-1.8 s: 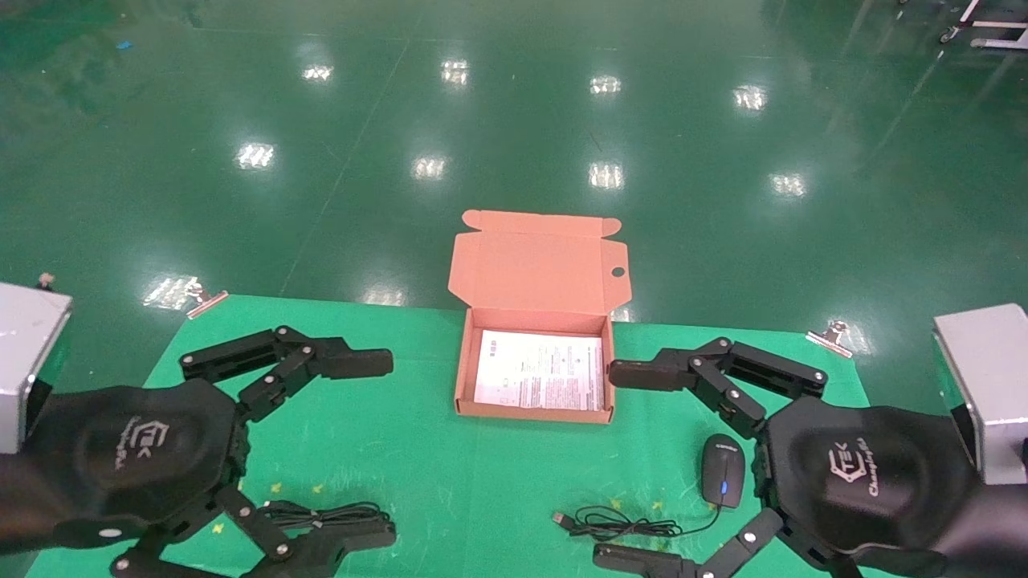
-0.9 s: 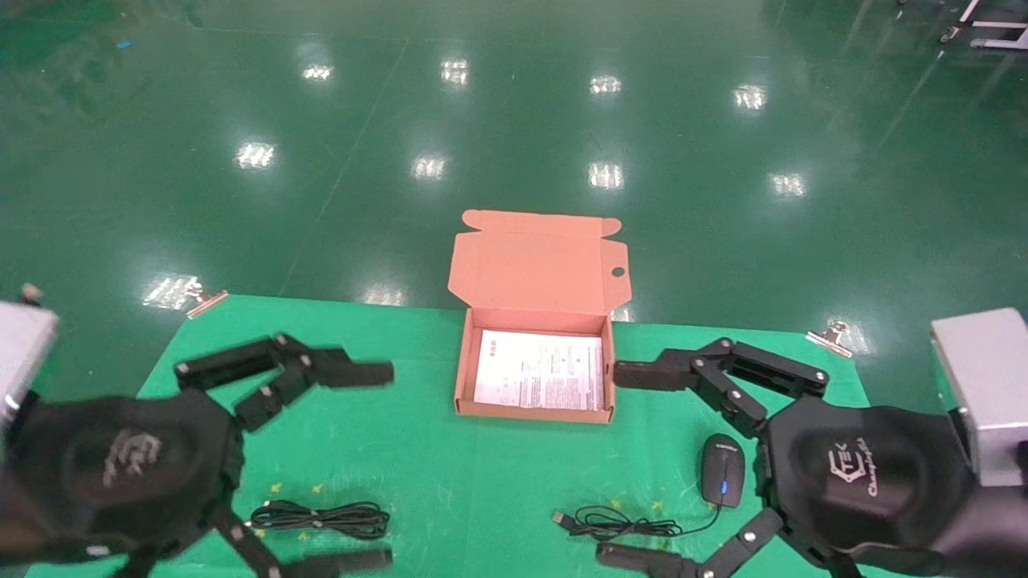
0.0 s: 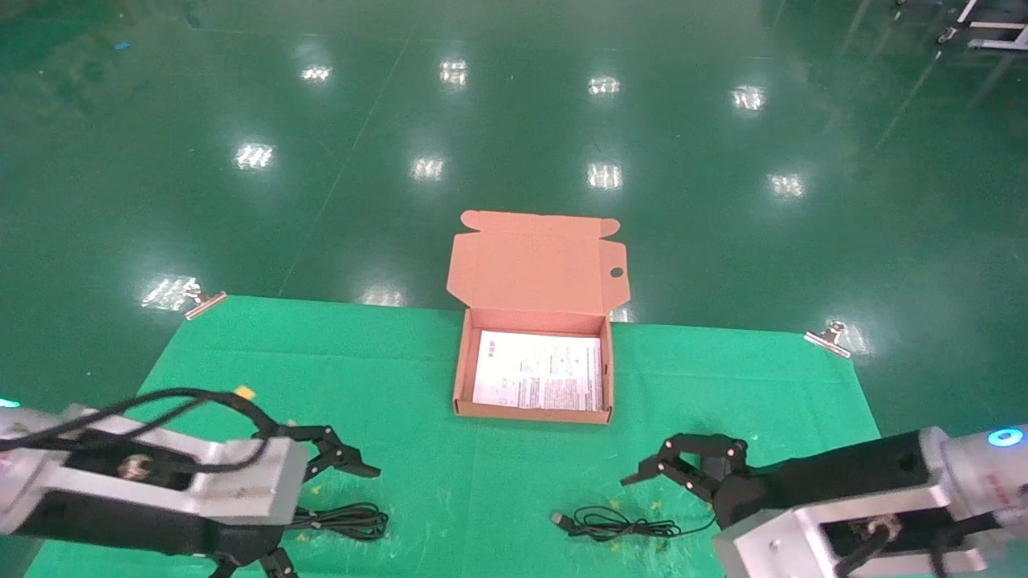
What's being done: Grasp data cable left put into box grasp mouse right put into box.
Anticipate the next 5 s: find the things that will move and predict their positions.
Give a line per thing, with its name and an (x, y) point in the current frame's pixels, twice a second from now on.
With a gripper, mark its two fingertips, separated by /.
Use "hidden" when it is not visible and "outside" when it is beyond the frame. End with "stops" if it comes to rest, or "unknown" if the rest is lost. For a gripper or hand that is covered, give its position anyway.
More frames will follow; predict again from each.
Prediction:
coiled black data cable: (320, 519) (320, 519) (320, 519) (320, 519) (320, 519) (320, 519) (320, 519) (322, 508) (322, 500) (323, 448) (336, 314)
black wired mouse: (721, 470) (721, 470) (721, 470) (721, 470) (721, 470) (721, 470) (721, 470) (721, 470) (721, 470) (721, 441) (662, 328)
robot's left gripper: outside/(377, 495) outside/(338, 504) (289, 565)/(316, 491) (298, 557)/(314, 488) (309, 552)/(314, 487) (308, 545)/(311, 482) (308, 541)/(311, 483) (311, 532)/(313, 493) (313, 520)/(314, 505) (313, 473)/(314, 465) (331, 336)/(331, 328)
robot's right gripper: outside/(629, 506) outside/(639, 544) outside/(653, 517) outside/(643, 515) outside/(644, 517) (658, 565)/(643, 499) (655, 558)/(641, 497) (651, 550)/(641, 506) (646, 536)/(642, 519) (668, 470)/(667, 465) (661, 272)/(662, 268)

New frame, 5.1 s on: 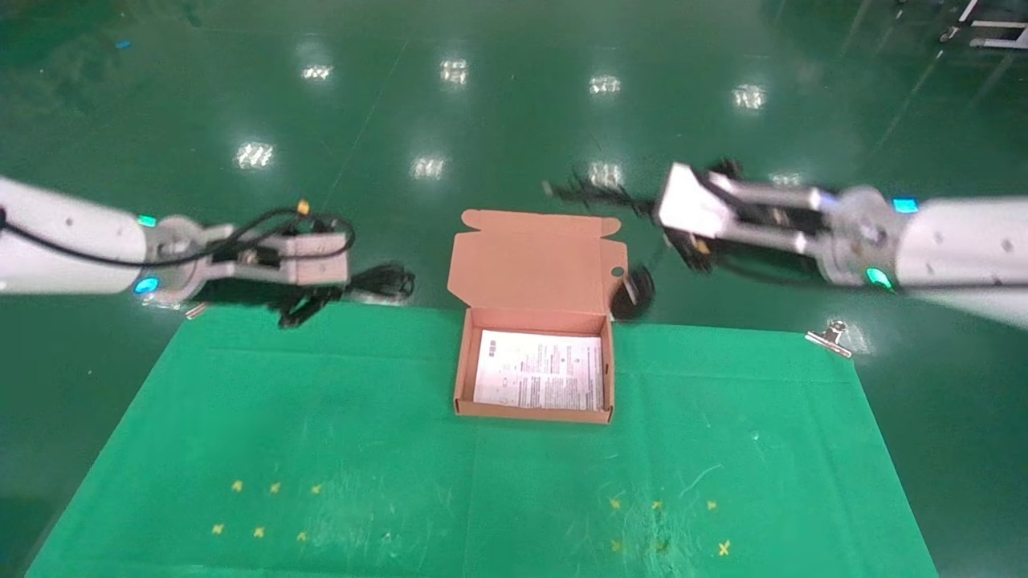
coiled black data cable: (342, 286) (369, 178) (363, 193) (332, 247) (327, 253) (322, 259) (320, 262) (329, 264) (400, 283) (469, 308) (521, 334)
black wired mouse: (633, 292) (551, 222) (557, 218) (519, 292) (513, 324) (508, 355) (510, 375) (506, 379) (515, 384) stops
robot's left gripper: (338, 308)/(338, 300) (359, 205)/(359, 197) (355, 204)/(354, 196) (322, 256)/(322, 248) (305, 274)/(305, 266) (305, 274)/(304, 267) (305, 275)/(304, 267) (313, 278)/(313, 270) (388, 297)/(388, 290) (466, 315)/(466, 308) (508, 337)/(509, 330)
robot's right gripper: (643, 236)/(644, 232) (550, 130)/(551, 125) (522, 132)/(523, 128) (506, 201)/(507, 197) (487, 254)/(488, 250) (483, 289)/(484, 285) (519, 317)/(520, 314) (528, 329)/(529, 325) (562, 327)/(567, 314) (632, 313)/(647, 275) (683, 309)/(707, 255)

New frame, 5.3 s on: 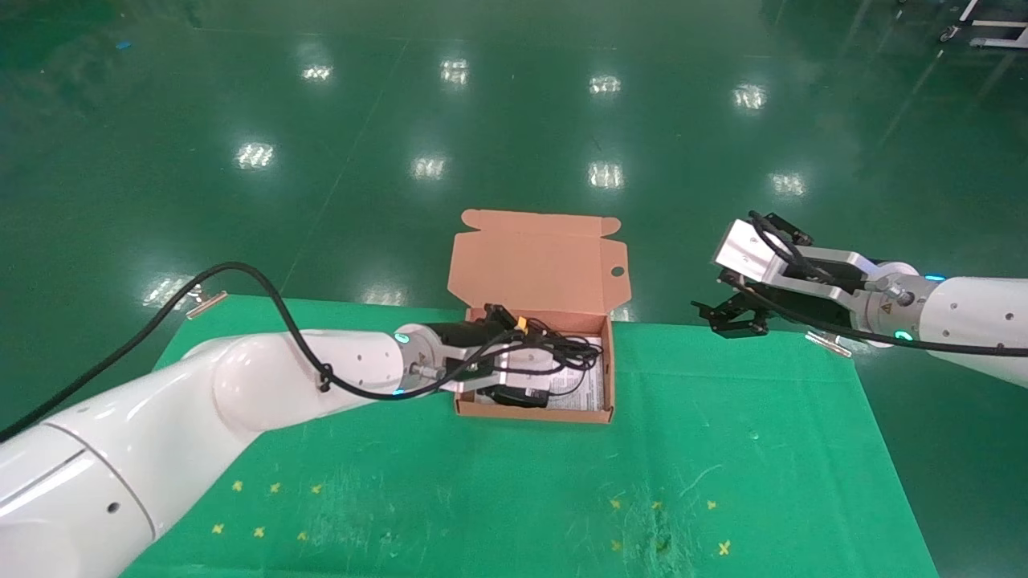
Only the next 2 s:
robot's left gripper: (521, 351)/(522, 344) (522, 358)/(524, 349) (500, 311)/(501, 287) (471, 262)/(463, 212) (481, 321)/(460, 260)
robot's right gripper: (694, 305)/(722, 247) (697, 303)/(725, 245) (706, 275)/(734, 213) (722, 265)/(743, 198) (674, 335)/(698, 270)

